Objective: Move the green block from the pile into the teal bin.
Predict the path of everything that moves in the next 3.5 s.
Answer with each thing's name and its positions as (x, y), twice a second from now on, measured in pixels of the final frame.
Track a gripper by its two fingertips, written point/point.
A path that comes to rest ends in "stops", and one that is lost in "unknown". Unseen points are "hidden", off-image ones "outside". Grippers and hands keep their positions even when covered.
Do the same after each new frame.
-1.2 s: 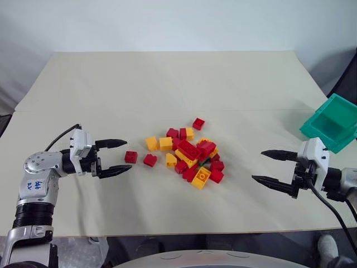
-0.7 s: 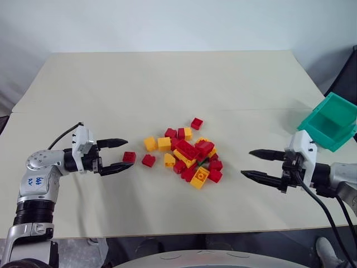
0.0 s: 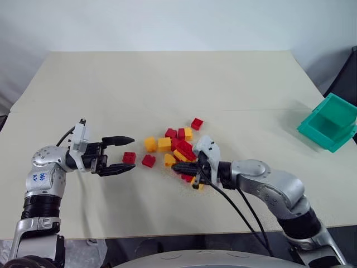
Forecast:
green block: hidden hidden (218, 152) (218, 152) (218, 151) (215, 151) (245, 134) (317, 110)
long red block: (187, 150) (191, 135) (194, 135) stops
long yellow block: (185, 157) (200, 149) (205, 145) stops
yellow block: hidden (212, 139) (220, 132) (221, 132) (221, 132) hidden (225, 132) (221, 130)
left gripper: (135, 140)/(136, 165) (137, 143)/(138, 169) (140, 141)/(141, 167) (142, 138)/(143, 165) (142, 141)/(143, 167) (143, 141)/(143, 169) (154, 135)/(155, 162) (192, 119)/(197, 146)
right gripper: (173, 165)/(171, 167) (202, 139)/(201, 141) (245, 140)/(241, 148) (277, 151)/(268, 173) (237, 142)/(230, 164) (208, 138)/(205, 158) (243, 123)/(232, 141) (313, 102)/(300, 114)

